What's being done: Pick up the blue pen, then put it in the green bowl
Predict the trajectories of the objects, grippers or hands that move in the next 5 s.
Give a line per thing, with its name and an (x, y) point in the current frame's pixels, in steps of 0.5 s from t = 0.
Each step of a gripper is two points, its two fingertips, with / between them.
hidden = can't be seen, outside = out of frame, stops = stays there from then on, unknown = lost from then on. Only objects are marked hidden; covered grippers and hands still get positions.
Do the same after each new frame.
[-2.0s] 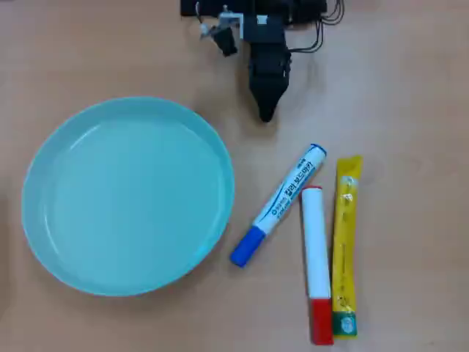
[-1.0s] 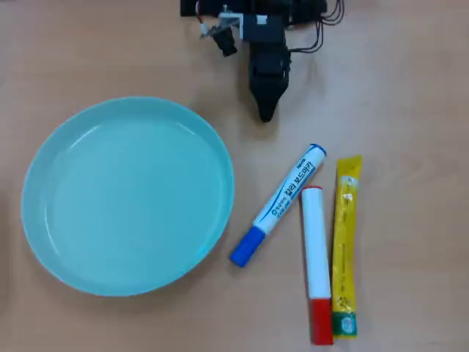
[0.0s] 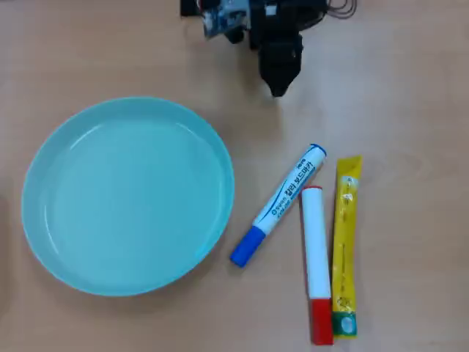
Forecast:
blue-capped white marker: (278, 205) (278, 205) (278, 205) (278, 205) (278, 205) (278, 205) (278, 205) (281, 208) (285, 210) (280, 202) (289, 200)
black robot gripper: (276, 92)/(278, 95) (302, 67)/(306, 70) (302, 52)/(322, 71) (304, 84)/(343, 107) (273, 133)/(331, 171) (269, 169)/(318, 207) (269, 194)/(309, 226) (272, 203)/(306, 238) (277, 203)/(296, 225) (281, 196)/(290, 218) (290, 193)/(300, 215)

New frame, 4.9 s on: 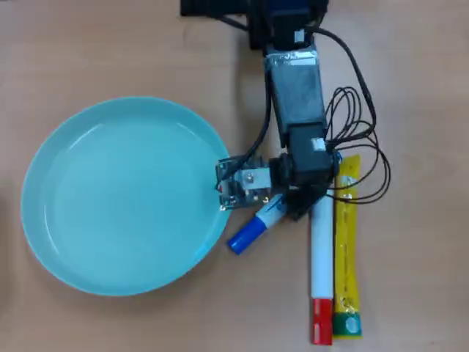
blue-capped white marker: (286, 202) (302, 185) (315, 132) (293, 94) (225, 103) (180, 128) (159, 149) (142, 167) (140, 179) (129, 203) (134, 196)
black robot gripper: (287, 195)/(297, 217) (303, 178)/(315, 200) (312, 124)/(332, 145) (296, 87)/(311, 109) (235, 97)/(237, 120) (189, 123)/(185, 146) (165, 143)/(159, 166) (147, 161)/(138, 184) (146, 166)/(136, 192) (145, 165)/(122, 201) (162, 148)/(142, 187)

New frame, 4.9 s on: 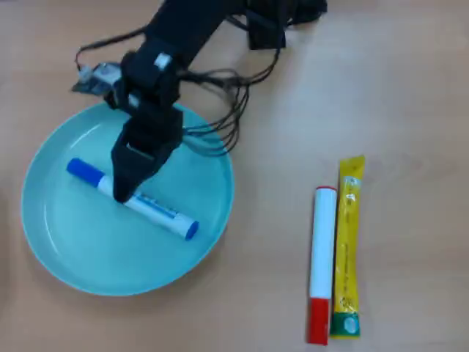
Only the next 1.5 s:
blue-capped white marker: (133, 199) (140, 186) (129, 204) (141, 186)
black robot gripper: (144, 160)/(121, 201) (232, 99)/(226, 129) (270, 87)/(271, 96) (270, 109)/(270, 112)

